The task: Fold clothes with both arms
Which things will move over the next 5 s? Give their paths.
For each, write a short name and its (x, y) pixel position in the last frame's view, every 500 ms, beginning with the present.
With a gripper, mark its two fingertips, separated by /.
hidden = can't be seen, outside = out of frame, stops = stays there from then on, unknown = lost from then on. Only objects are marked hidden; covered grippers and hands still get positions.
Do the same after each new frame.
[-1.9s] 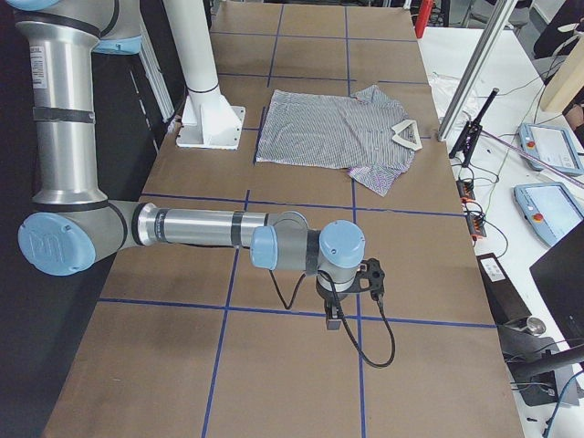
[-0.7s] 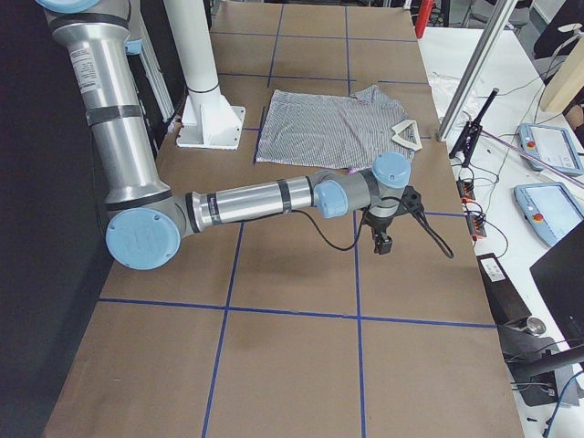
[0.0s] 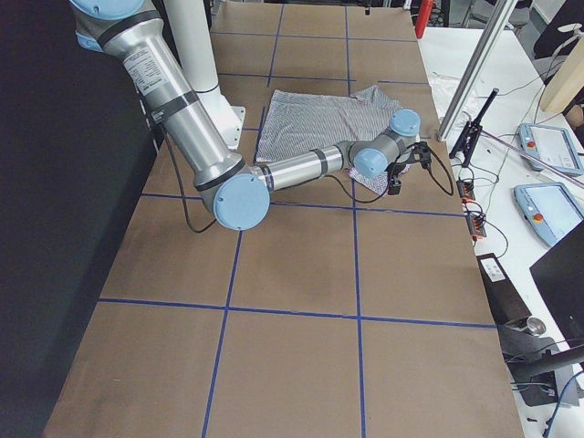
robot's left gripper: (373, 9)/(366, 16) (377, 14)/(371, 21) (377, 14)/(372, 21) (377, 14)/(372, 21) (377, 14)/(372, 21) (377, 14)/(372, 21) (377, 14)/(372, 21) (377, 14)/(372, 21) (377, 14)/(372, 21) (379, 14)/(374, 20) (379, 32)/(376, 38)
robot's right gripper: (386, 172)/(390, 193) (383, 176)/(388, 195) (380, 182)/(386, 200) (378, 186)/(383, 202) (379, 189)/(382, 202) (381, 189)/(382, 193) (384, 180)/(384, 180) (380, 149)/(380, 149) (378, 139)/(378, 140) (382, 139)/(384, 144) (375, 124)/(378, 140)

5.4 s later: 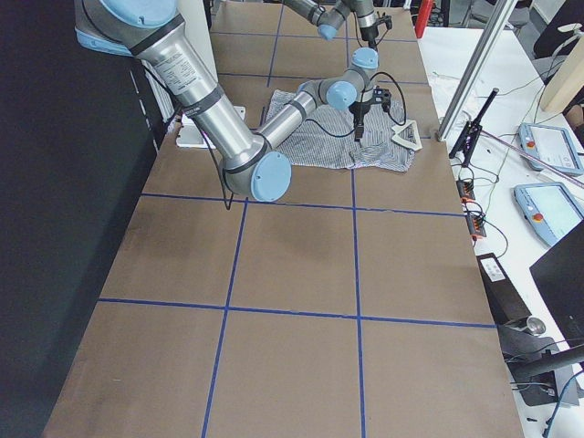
robot's left gripper: (375, 60)/(375, 67) (372, 77)/(375, 86) (372, 83)/(375, 91) (373, 87)/(375, 92) (375, 90)/(376, 91) (380, 94)/(380, 94) (379, 110)/(380, 110) (377, 111)/(380, 115) (361, 98)/(365, 105) (342, 75)/(341, 83) (339, 71)/(338, 79)
robot's right gripper: (356, 124)/(358, 141) (352, 126)/(352, 143) (352, 124)/(351, 141) (352, 124)/(351, 141) (352, 125)/(351, 142) (351, 127)/(350, 145) (351, 130)/(351, 148) (351, 133)/(351, 151) (339, 130)/(338, 148) (292, 132)/(286, 149) (272, 143)/(265, 159)

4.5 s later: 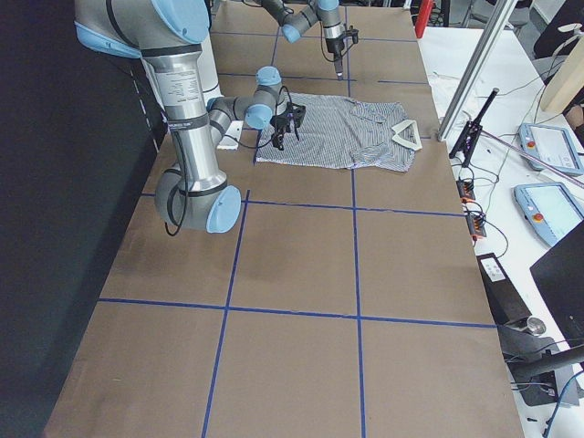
robot's left gripper: (341, 74)/(341, 82) (339, 71)/(338, 79) (339, 71)/(338, 79) (339, 71)/(338, 79) (339, 71)/(338, 79) (339, 71)/(338, 79) (336, 72)/(336, 79) (302, 80)/(306, 88) (275, 90)/(281, 99) (270, 91)/(276, 101) (270, 90)/(276, 99)
robot's right gripper: (289, 133)/(283, 150) (272, 144)/(265, 159) (269, 148)/(262, 162) (267, 151)/(261, 164) (264, 155)/(259, 166) (261, 160)/(261, 161) (263, 155)/(263, 156) (268, 146)/(268, 146) (270, 141)/(270, 141) stops

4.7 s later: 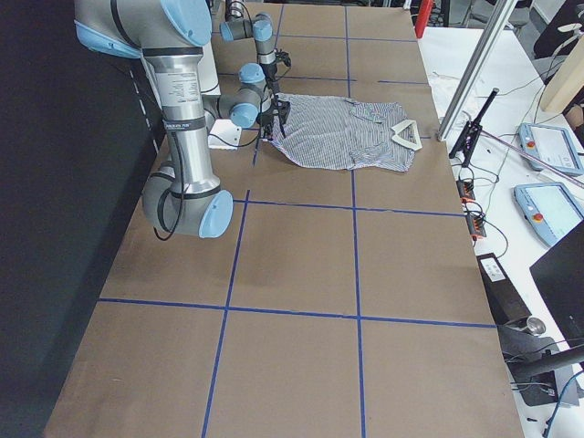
striped polo shirt: (339, 132) (339, 132) (339, 132) (338, 132) (331, 132) (324, 131) (318, 131) (325, 133) (332, 135) (337, 134) (342, 134)
robot's left gripper: (270, 90)/(276, 100) (270, 90)/(276, 99) (272, 94)/(275, 99) (272, 95)/(274, 97) (272, 94)/(273, 95) (265, 88)/(265, 88) (244, 76)/(244, 77) (257, 73)/(257, 73) (299, 72)/(299, 72) (331, 78)/(331, 78) (348, 87)/(348, 87)
robot's right gripper: (271, 139)/(271, 140) (271, 140)/(271, 140) (271, 140)/(271, 141) (271, 140)/(271, 141) (271, 139)/(271, 140) (262, 135)/(262, 136) (239, 129)/(239, 130) (263, 129)/(263, 129) (312, 140)/(312, 140) (353, 144)/(353, 144) (379, 152)/(379, 153)

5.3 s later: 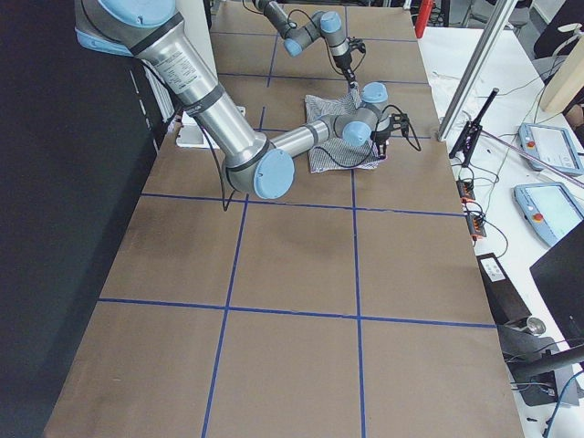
robot's left gripper: (352, 88)/(352, 89) (357, 89)/(357, 89) stops
robot's right gripper: (383, 157)/(383, 157) (383, 157)/(383, 158) (382, 157)/(382, 157) (382, 157)/(382, 157) (382, 156)/(382, 156) (381, 151)/(382, 160) (371, 144)/(372, 162) (340, 151)/(339, 170) (327, 153)/(326, 172) (322, 157)/(321, 175) (320, 163)/(319, 170)

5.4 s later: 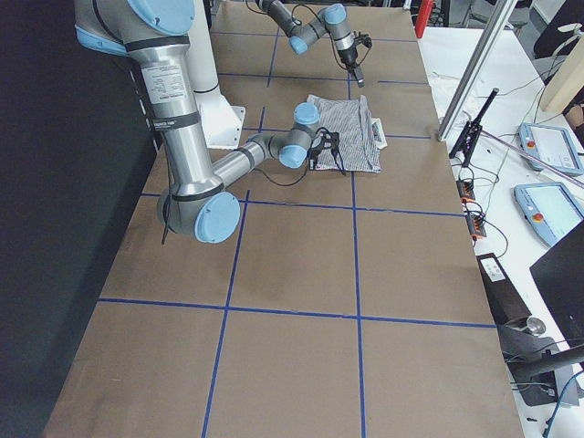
striped polo shirt: (345, 135) (323, 147) (304, 155) (288, 161) (288, 161) (288, 161) (288, 161) (288, 161) (294, 158) (308, 150) (322, 142)
robot's left gripper: (354, 82)/(361, 88) (353, 83)/(359, 89) (350, 83)/(355, 90) (344, 87)/(349, 93) (313, 95)/(319, 102) (291, 106)/(298, 114) (287, 111)/(293, 118) (290, 115)/(292, 117) (299, 112)/(299, 112) (330, 103)/(330, 103) (365, 111)/(366, 111)
robot's right gripper: (315, 167)/(315, 167) (289, 173)/(289, 174) (244, 174)/(244, 174) (238, 161)/(238, 171) (266, 140)/(266, 160) (277, 134)/(277, 154) stops

